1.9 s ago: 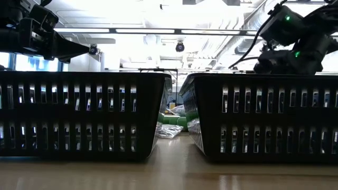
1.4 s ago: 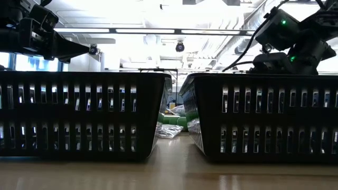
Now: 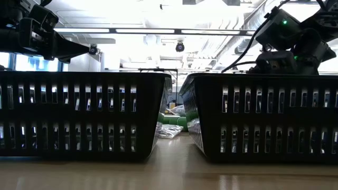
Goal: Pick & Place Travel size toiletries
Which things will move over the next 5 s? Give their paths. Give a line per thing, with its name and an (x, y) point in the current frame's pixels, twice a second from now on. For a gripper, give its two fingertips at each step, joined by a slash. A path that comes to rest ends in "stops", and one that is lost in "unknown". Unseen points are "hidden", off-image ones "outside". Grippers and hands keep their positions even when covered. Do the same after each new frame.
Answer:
black hairbrush: hidden hidden hidden hidden hidden (215, 78) (213, 65) (213, 59) stops
robot's right gripper: (265, 122)/(270, 131) (255, 126)/(260, 135) (249, 130)/(250, 130) (250, 119)/(250, 119) (238, 87)/(238, 87) (233, 73)/(233, 73) (226, 57)/(226, 57) (227, 53)/(227, 53) stops

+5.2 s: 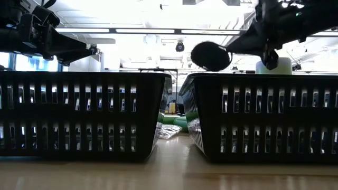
black hairbrush: (211, 56) (236, 40) (255, 43) (267, 69) (272, 113) (270, 138) stops
robot's right gripper: (226, 49)/(226, 49) (254, 32)/(254, 32) (273, 26)/(273, 26) (293, 56)/(293, 56) (304, 45)/(297, 61) (238, 30)/(237, 32) (209, 56)/(209, 56) (198, 67)/(198, 67) (206, 78)/(206, 78) (214, 87)/(214, 94) (222, 91)/(222, 100)

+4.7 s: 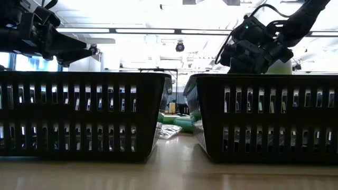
clear bag of cotton balls: hidden hidden hidden hidden hidden hidden hidden hidden (210, 69) (206, 59) (202, 56)
robot's left gripper: (92, 56)/(86, 49) (91, 57)/(86, 49) (91, 57)/(86, 49) (91, 57)/(86, 49) (91, 57)/(86, 49) (91, 57)/(86, 49) (91, 57)/(86, 49) (92, 54)/(87, 46) (93, 44)/(89, 35) (94, 50)/(94, 43) (101, 63)/(102, 58)
robot's right gripper: (218, 90)/(217, 98) (228, 92)/(227, 101) (227, 99)/(225, 105) (225, 100)/(225, 106) (226, 104)/(226, 109) (217, 107)/(217, 111) (217, 102)/(217, 102) (216, 59)/(216, 59) (213, 57)/(213, 57) (209, 42)/(209, 42) (205, 42)/(205, 42)

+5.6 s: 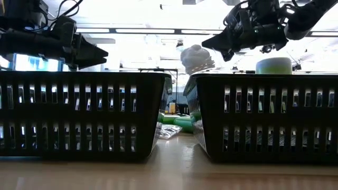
clear bag of cotton balls: (198, 59) (201, 61) (202, 61) (202, 61) (201, 60) (196, 59) (191, 57) (187, 54) (186, 54) (189, 55) (190, 56)
robot's left gripper: (106, 63)/(107, 57) (105, 58)/(108, 52) (111, 69)/(115, 64) (111, 70)/(116, 66) (113, 67)/(116, 62) (115, 61)/(116, 56) (128, 58)/(130, 53) (156, 62)/(156, 56) (169, 61)/(169, 55) (181, 61)/(181, 55) (182, 63)/(181, 57)
robot's right gripper: (202, 45)/(202, 45) (205, 48)/(205, 48) (206, 48)/(206, 48) (206, 47)/(206, 47) (205, 45)/(205, 45) (202, 42)/(202, 42) (192, 38)/(192, 38) (190, 38)/(190, 38) (190, 40)/(190, 40) (190, 41)/(190, 41) (190, 43)/(190, 43)

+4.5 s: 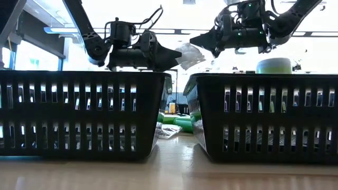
robot's left gripper: (181, 61)/(181, 55) (182, 63)/(181, 57) (186, 62)/(186, 55) (190, 65)/(190, 58) (190, 64)/(190, 60) (190, 65)/(190, 62) stops

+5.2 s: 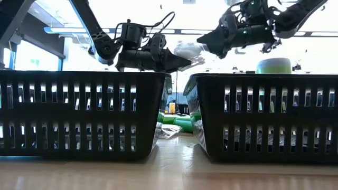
clear bag of cotton balls: (189, 54) (182, 57) (180, 59) (171, 69) (157, 79) hidden hidden hidden hidden hidden hidden
robot's left gripper: (188, 65)/(188, 64) (183, 68)/(183, 67) (182, 66)/(182, 65) (171, 77)/(171, 76) (147, 88)/(148, 88) (144, 92)/(145, 91) (141, 96)/(144, 93) (141, 93)/(145, 89) (138, 80)/(141, 77) (151, 72)/(153, 69) (149, 74)/(150, 71)
robot's right gripper: (197, 41)/(197, 47) (211, 33)/(210, 38) (211, 34)/(211, 40) (211, 34)/(211, 40) (211, 36)/(211, 41) (211, 39)/(212, 43) (211, 39)/(212, 43) (211, 39)/(212, 43) (211, 39)/(212, 43) (211, 39)/(212, 45) (209, 35)/(210, 43)

